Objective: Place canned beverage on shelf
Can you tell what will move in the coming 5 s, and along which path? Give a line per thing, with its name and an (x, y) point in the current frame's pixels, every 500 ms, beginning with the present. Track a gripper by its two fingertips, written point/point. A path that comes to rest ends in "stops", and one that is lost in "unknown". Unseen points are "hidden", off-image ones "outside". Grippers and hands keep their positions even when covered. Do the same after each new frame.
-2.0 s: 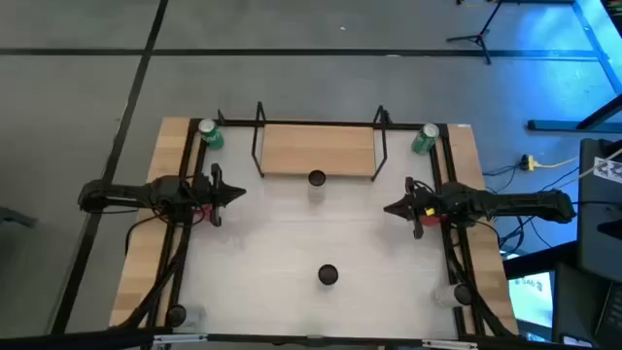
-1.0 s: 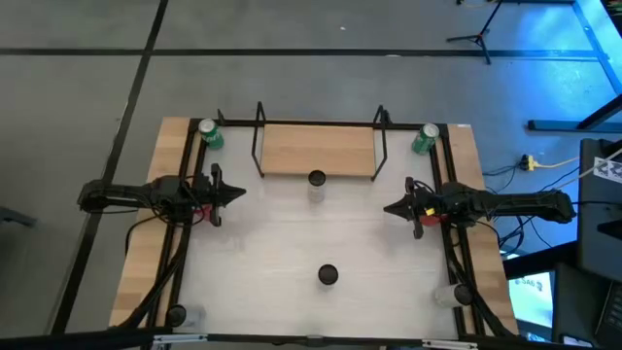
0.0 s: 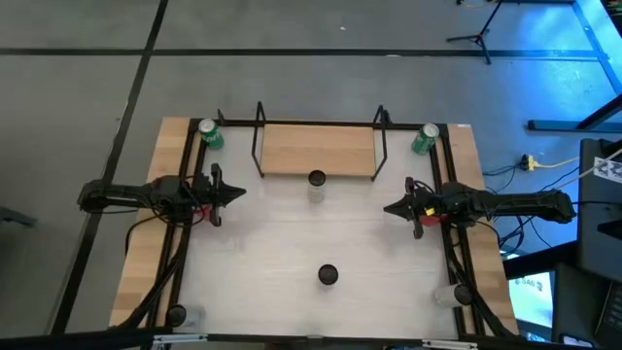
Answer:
robot's left gripper: (246, 191)/(246, 191) (242, 186)/(242, 186) (232, 171)/(232, 171) (238, 165)/(238, 165) stops
robot's right gripper: (384, 210)/(384, 210) (384, 203)/(384, 203) (385, 179)/(385, 179) (354, 167)/(354, 167) (327, 176)/(329, 162) (316, 179)/(320, 154) (313, 181)/(319, 157) (310, 184)/(316, 162) (310, 186)/(316, 164) (309, 189)/(316, 168) (311, 192)/(318, 170)

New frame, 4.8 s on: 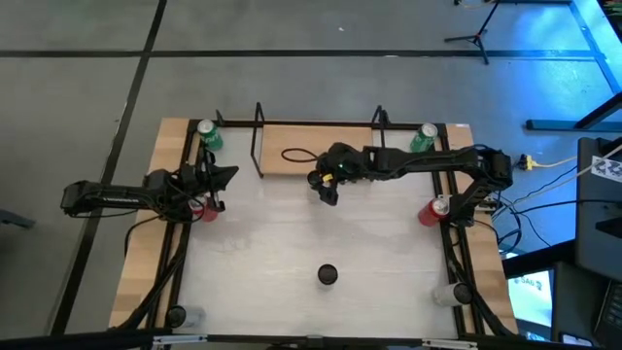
clear can with black lid: (315, 187) (315, 186) (316, 184) (320, 174) (333, 147) (348, 122) (356, 113) (355, 117) (353, 121) stops
robot's right gripper: (311, 191)/(318, 170) (309, 192)/(315, 171) (311, 188)/(316, 174) (312, 179)/(316, 165) (330, 146)/(337, 133) (346, 113)/(354, 101) (354, 107)/(362, 96) (349, 116)/(357, 105) (349, 118)/(356, 108) (352, 118)/(359, 108) (354, 117)/(362, 107)

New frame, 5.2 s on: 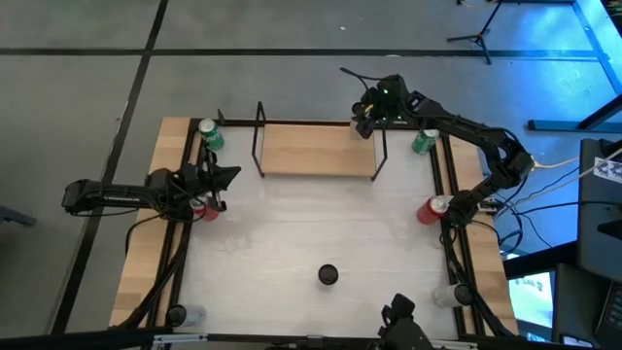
robot's right gripper: (354, 118)/(361, 107) (354, 120)/(362, 108) (357, 124)/(364, 112) (357, 126)/(365, 112) (361, 122)/(371, 106) (388, 127)/(400, 109) (417, 159)/(427, 143) (421, 174)/(430, 158) (410, 193)/(418, 177) (426, 204)/(437, 187) (425, 210)/(437, 193)

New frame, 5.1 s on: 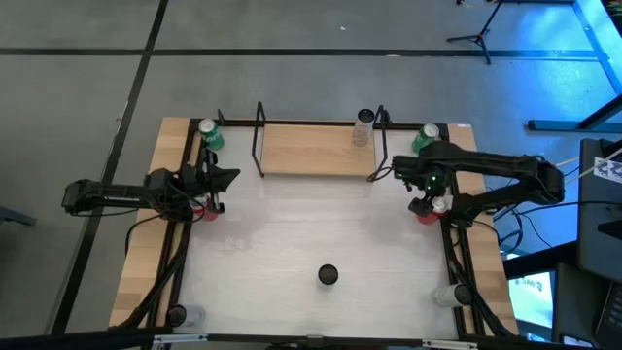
red soda can: (431, 210) (433, 211) (418, 208) (402, 209) (391, 213) (383, 216) stops
robot's left gripper: (240, 171)/(240, 171) (240, 171)/(240, 171) (239, 170)/(239, 170) (239, 170)/(239, 170) (239, 173)/(239, 173) (239, 173)/(239, 173) (239, 173)/(239, 173) (243, 181)/(243, 181) (250, 192)/(250, 192) (244, 196)/(244, 196) (243, 195)/(243, 195)
robot's right gripper: (425, 210)/(437, 193) (433, 218)/(444, 202) (428, 214)/(437, 200) (403, 217)/(409, 202) (390, 223)/(395, 204) (380, 221)/(385, 199) (382, 216)/(385, 190) (387, 214)/(392, 187) (409, 258)/(416, 231) (437, 279)/(456, 262) (451, 295)/(475, 280)

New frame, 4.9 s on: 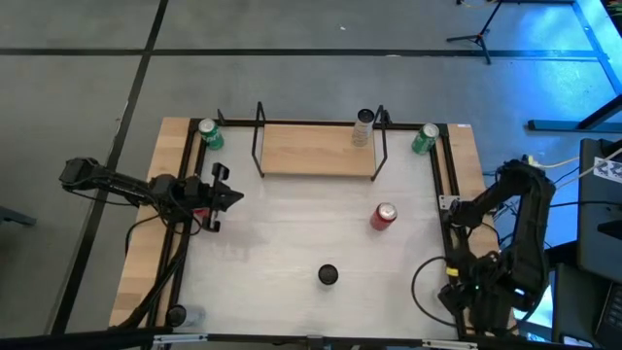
clear can with black lid: (452, 296) (452, 296) (448, 294) (434, 301) (415, 321) (400, 336) (401, 328) (398, 307) (381, 265) (362, 231) (347, 214)
robot's left gripper: (243, 195)/(243, 195) (243, 195)/(243, 195) (243, 195)/(243, 195) (243, 194)/(243, 194) (243, 194)/(243, 194) (242, 194)/(242, 194) (242, 194)/(242, 194) (242, 194)/(242, 194) (262, 202)/(262, 202) (289, 202)/(289, 204) (302, 186)/(303, 202)
robot's right gripper: (447, 293)/(469, 277) (449, 297)/(473, 283) (447, 304)/(470, 288) (444, 301)/(464, 285) (417, 317)/(429, 299) (408, 342)/(412, 320) (405, 332)/(407, 310) (400, 313)/(402, 297) (381, 268)/(384, 251) (347, 222)/(349, 204) (319, 191)/(318, 174)

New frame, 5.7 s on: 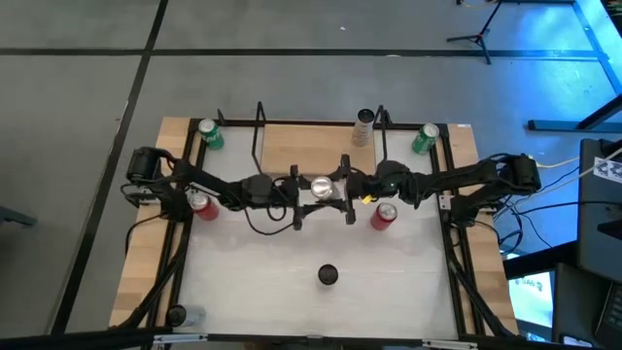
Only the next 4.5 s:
clear can with black lid: (327, 189) (326, 189) (325, 189) (324, 190) (321, 193) (314, 191) (307, 190) (304, 191) stops
robot's left gripper: (327, 188)/(328, 204) (328, 189)/(330, 205) (327, 188)/(328, 209) (320, 182)/(327, 208) (329, 186)/(331, 212) (330, 190)/(332, 207) (311, 183)/(314, 199) (285, 186)/(288, 201) (286, 193)/(288, 208) (286, 193)/(288, 207)
robot's right gripper: (315, 199)/(314, 182) (315, 198)/(314, 181) (315, 198)/(314, 181) (314, 196)/(313, 179) (313, 201)/(312, 184) (312, 203)/(310, 185) (334, 205)/(332, 180) (334, 206)/(335, 185) (311, 204)/(312, 184) (298, 207)/(299, 187)

